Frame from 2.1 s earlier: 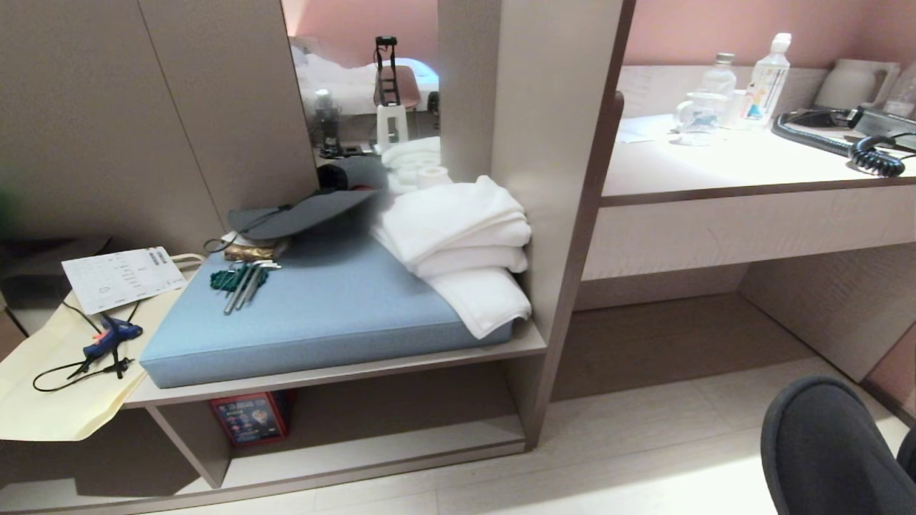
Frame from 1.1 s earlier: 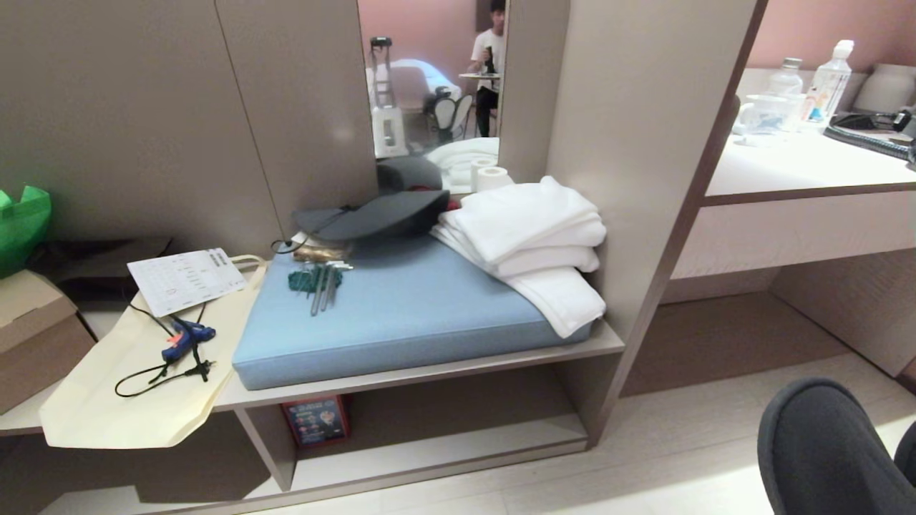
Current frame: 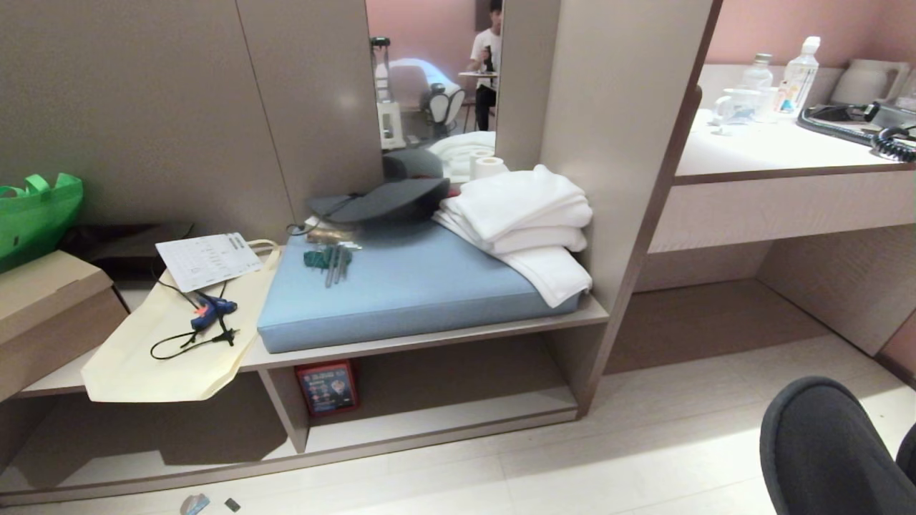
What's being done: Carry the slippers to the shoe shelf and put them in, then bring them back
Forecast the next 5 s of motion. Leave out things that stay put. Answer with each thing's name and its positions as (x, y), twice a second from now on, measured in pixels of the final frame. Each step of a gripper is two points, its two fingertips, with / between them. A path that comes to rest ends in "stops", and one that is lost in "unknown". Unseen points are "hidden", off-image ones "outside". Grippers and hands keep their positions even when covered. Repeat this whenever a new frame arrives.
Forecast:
pair of dark slippers: (859, 472) (859, 472) (859, 472) (858, 471) (857, 471) (857, 471) (857, 471) (857, 471) (857, 470) (862, 464) (870, 456)

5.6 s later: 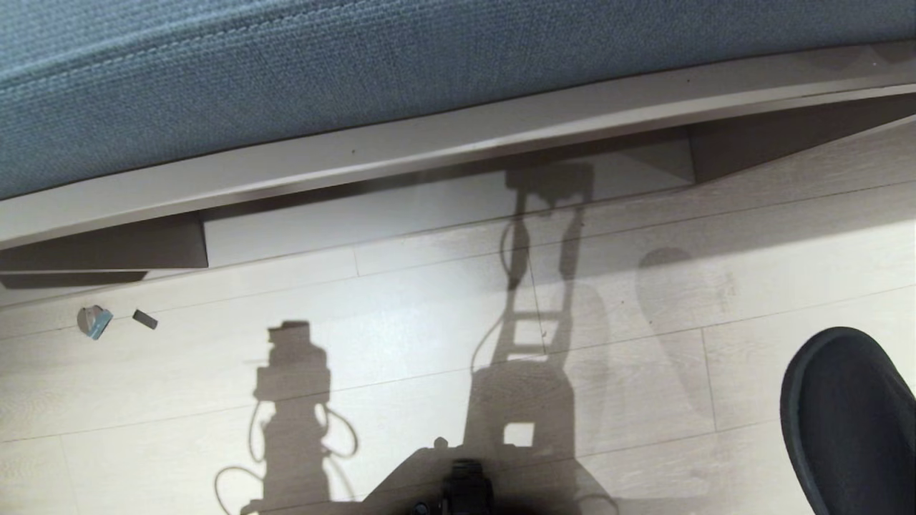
pair of dark slippers: (880, 446) (830, 370) (740, 286) (670, 213) (630, 185) (617, 165) (619, 151) (615, 143) (610, 141) (606, 143) (603, 145)
robot's right gripper: outside (852, 389)/(854, 387) (738, 262)/(740, 262) (682, 204)/(683, 204) (630, 192)/(632, 192) (626, 162)/(627, 161) (626, 142)/(627, 142) (616, 129)/(618, 128) (598, 129)/(620, 124) (585, 140)/(624, 132) (584, 156)/(630, 143)

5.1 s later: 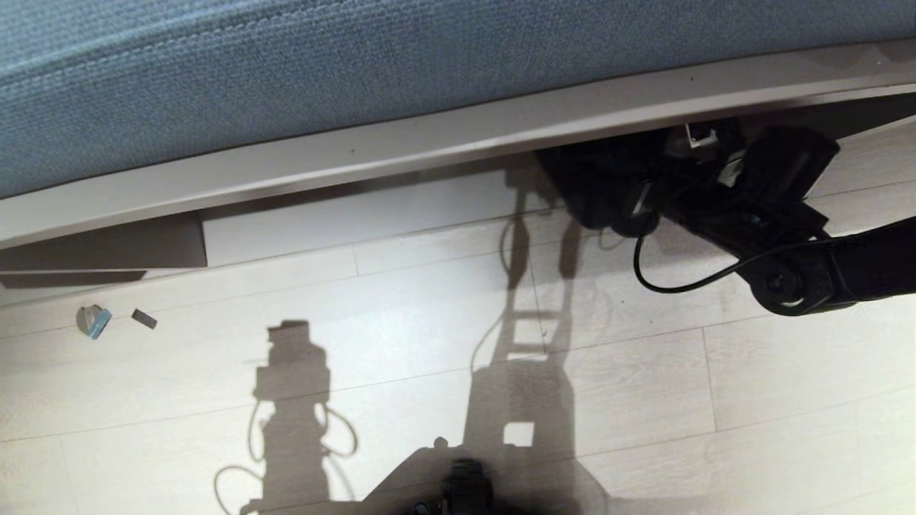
pair of dark slippers: (603, 146) (604, 150) (604, 150) (604, 150) (604, 150) (603, 151) (590, 172) (572, 201) (558, 228) (548, 253) (541, 276)
robot's right gripper: (586, 164)/(633, 149) (599, 213)/(646, 191) (680, 246)/(723, 216) (896, 274)/(897, 272) outside outside outside stops

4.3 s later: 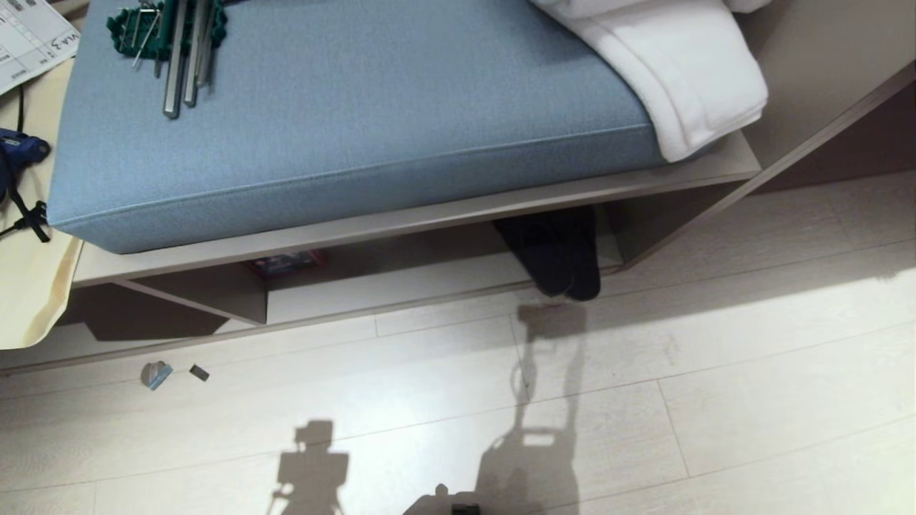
pair of dark slippers: (551, 245) (543, 269) (537, 290) (532, 312) (528, 333) (525, 356) (523, 378) (518, 387) (508, 387) (472, 384) (445, 382)

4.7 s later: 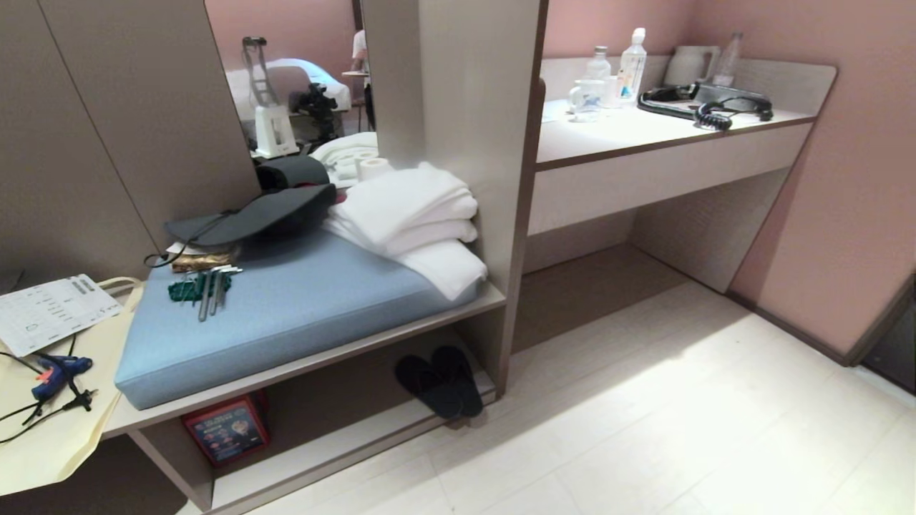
pair of dark slippers: (442, 382) (448, 382) (448, 384) (448, 387) (448, 393) (447, 384) (447, 363) (447, 340) (447, 317) (449, 295) (451, 273)

